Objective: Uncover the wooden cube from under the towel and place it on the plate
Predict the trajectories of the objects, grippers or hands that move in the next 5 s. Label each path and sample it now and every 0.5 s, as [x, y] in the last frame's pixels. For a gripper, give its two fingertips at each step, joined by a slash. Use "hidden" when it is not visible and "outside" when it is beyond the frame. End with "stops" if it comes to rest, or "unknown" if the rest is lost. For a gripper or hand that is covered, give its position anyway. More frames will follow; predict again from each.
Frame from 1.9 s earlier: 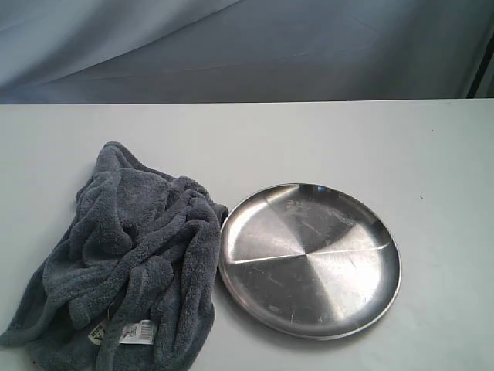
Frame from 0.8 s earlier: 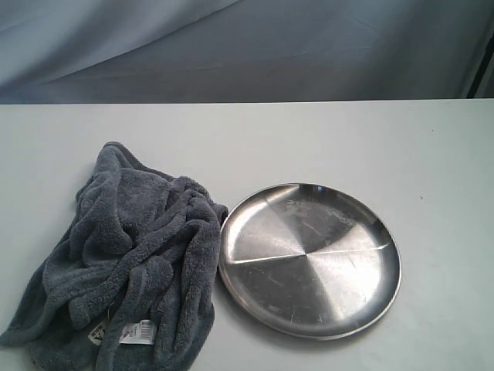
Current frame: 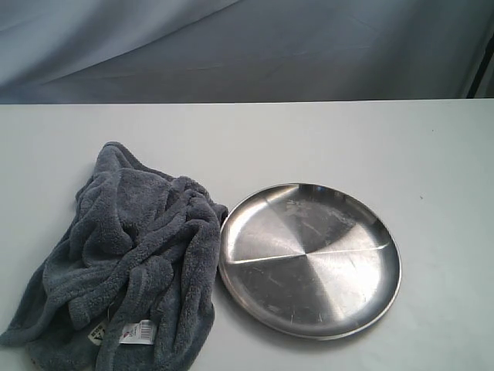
robot's left gripper: outside outside outside outside [98, 254]/[98, 254] [138, 300]/[138, 300] [174, 233]/[174, 233] [159, 176]/[159, 176] [49, 156]/[49, 156] outside [71, 295]/[71, 295]

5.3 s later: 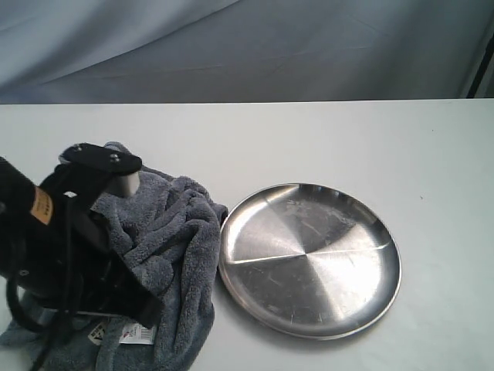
grey towel: [125, 264] [125, 264] [125, 264] [125, 264] [125, 264] [125, 264] [125, 264] [126, 264] [132, 258] [130, 240] [122, 215]
robot's left gripper: [128, 305]/[128, 305] [140, 327]/[140, 328] [89, 327]/[123, 355] [105, 312]/[144, 336] [97, 337]/[135, 360] [112, 347]/[114, 349] [113, 349]/[114, 350] [119, 347]/[121, 349] [137, 299]/[139, 300] [165, 208]/[167, 208] [123, 133]/[125, 134]

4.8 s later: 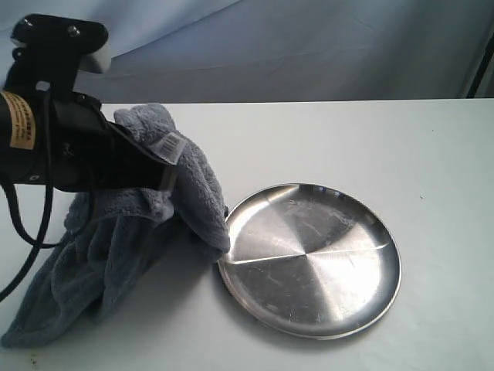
grey towel: [123, 224] [120, 201] [106, 201] [98, 211] [98, 228] [102, 240] [102, 240] [102, 241] [102, 242] [101, 235] [88, 222]
robot's left gripper: [143, 159]/[145, 160] [102, 103]/[104, 104] [24, 93]/[27, 94] outside outside [1, 144]/[68, 167] [81, 175]/[132, 201] [99, 209]/[146, 233] [122, 225]/[125, 227] [120, 175]/[123, 176] [53, 127]/[56, 127]

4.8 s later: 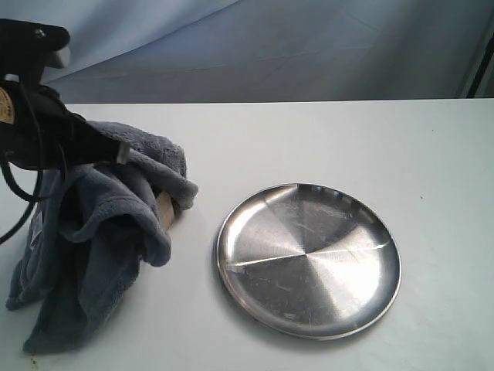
grey towel: [96, 229] [76, 212] [54, 225] [46, 240] stops
robot's left gripper: [94, 148]/[97, 149] outside/[2, 112] outside outside outside outside [22, 156]/[28, 157] [82, 174]/[82, 174] [98, 162]/[148, 175] [85, 172]/[149, 189] [96, 166]/[159, 178]

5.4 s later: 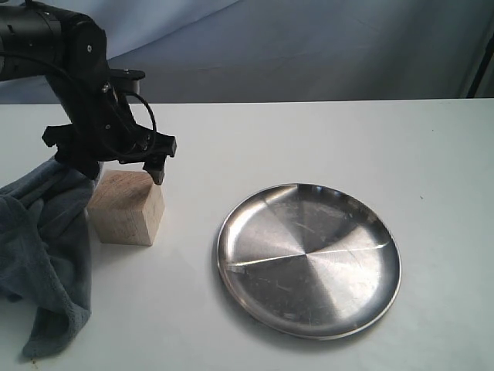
robot's left gripper: [99, 174]/[160, 180] [102, 180]/[161, 188] [98, 180]/[158, 188] [100, 185]/[159, 193] [101, 186]/[159, 194] [103, 198]/[160, 207] [106, 209]/[162, 217] [110, 215]/[161, 222] [110, 215]/[161, 222] [110, 215]/[160, 223] [101, 216]/[152, 226]

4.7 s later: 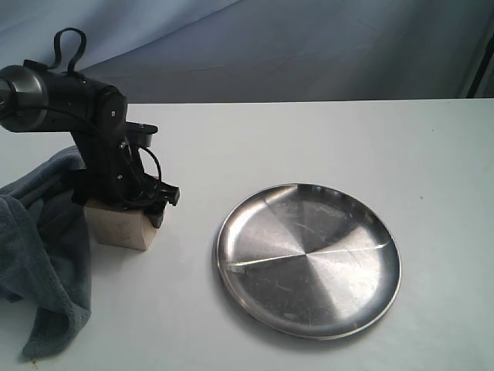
wooden cube: [124, 212] [117, 211] [139, 205] [175, 220] [196, 227] [233, 233] [268, 240] [289, 247] [307, 236] [342, 213] [335, 228]
robot's left gripper: [108, 215]/[159, 223] [99, 209]/[150, 220] [126, 203]/[176, 216] [159, 214]/[208, 234] [176, 211]/[224, 233] [218, 203]/[267, 233] [252, 222]/[302, 261] [265, 232]/[316, 276] [287, 223]/[340, 266] [327, 195]/[380, 232] [314, 214]/[361, 251]

